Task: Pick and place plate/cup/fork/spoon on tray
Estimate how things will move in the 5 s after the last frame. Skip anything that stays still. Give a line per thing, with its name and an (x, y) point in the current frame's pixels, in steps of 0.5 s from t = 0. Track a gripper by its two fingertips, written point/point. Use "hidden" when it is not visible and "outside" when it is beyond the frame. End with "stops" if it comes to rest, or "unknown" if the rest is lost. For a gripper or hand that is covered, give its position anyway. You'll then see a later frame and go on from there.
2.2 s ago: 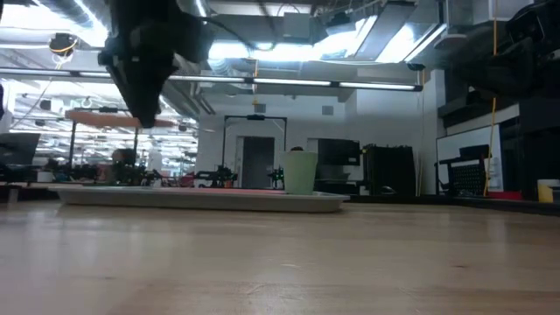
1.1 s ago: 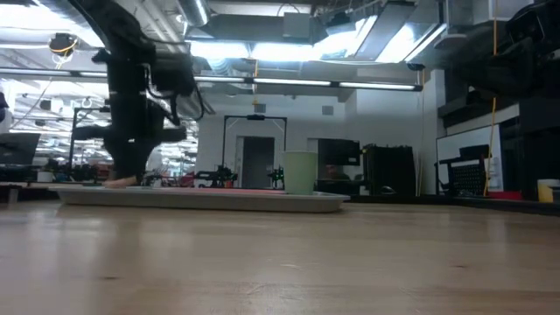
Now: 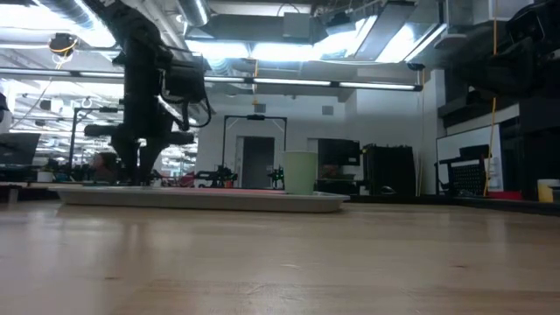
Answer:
robot's left gripper: (138, 178)/(146, 179) (174, 127)/(181, 125) (176, 90)/(179, 84) (154, 76)/(153, 70) (149, 74)/(145, 67) (140, 94)/(135, 90) (141, 96)/(136, 92) stops

